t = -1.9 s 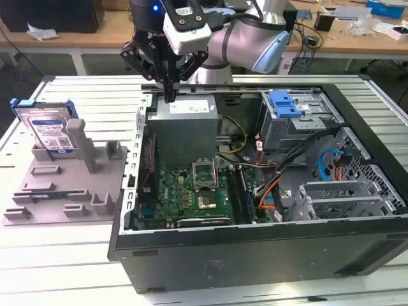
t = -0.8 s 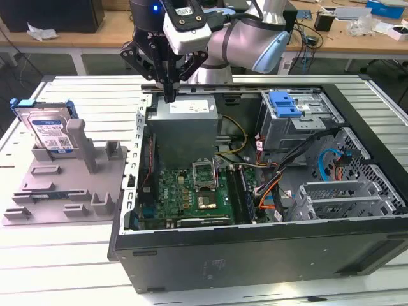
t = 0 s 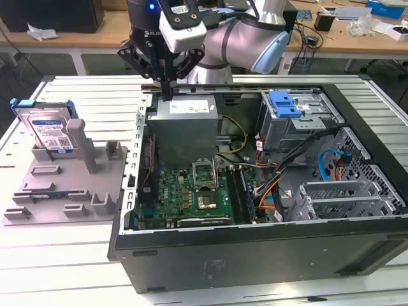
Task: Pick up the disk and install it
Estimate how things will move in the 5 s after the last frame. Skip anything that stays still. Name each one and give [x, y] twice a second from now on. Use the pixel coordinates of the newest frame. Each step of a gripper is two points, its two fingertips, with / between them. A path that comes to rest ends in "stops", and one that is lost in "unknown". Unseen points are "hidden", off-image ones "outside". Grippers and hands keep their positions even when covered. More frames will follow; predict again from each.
gripper: [169, 97]/[169, 97] [157, 93]/[157, 93] [142, 91]/[142, 91] [133, 89]/[132, 89] [121, 87]/[121, 87] [109, 85]/[108, 85] [95, 83]/[94, 83] [81, 81]/[81, 81] [71, 80]/[70, 80] [59, 79]/[59, 79] [56, 78]/[55, 78]

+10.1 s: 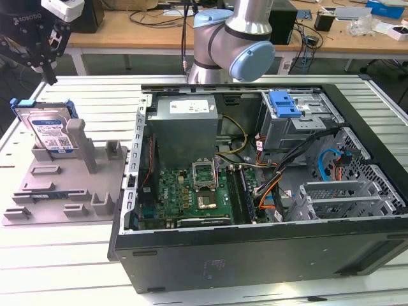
gripper: [52, 80]/[52, 80] [52, 81]/[52, 81] [52, 81]/[51, 81] [54, 80]/[48, 83] [57, 77]/[45, 86] stops

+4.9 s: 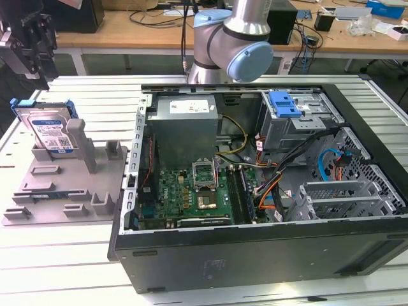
gripper: [53, 76]/[44, 87] [52, 76]/[44, 87] [48, 76]/[40, 87] [40, 77]/[32, 88] [34, 79]/[26, 90] [29, 81]/[21, 92] [28, 82]/[20, 93] [28, 82]/[20, 93] [29, 83]/[21, 94] [30, 84]/[22, 96] [31, 87]/[23, 98]

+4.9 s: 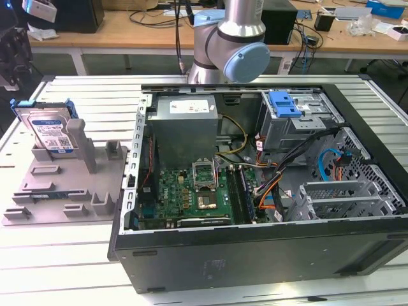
gripper: [31, 87]/[23, 98] [32, 89]/[24, 100] [33, 91]/[26, 102] [33, 93]/[26, 104] [33, 94]/[26, 106] [33, 96]/[26, 107] [34, 98]/[27, 109] [35, 99]/[28, 111] [35, 101]/[28, 113] [36, 103]/[29, 114] [37, 104]/[30, 116]

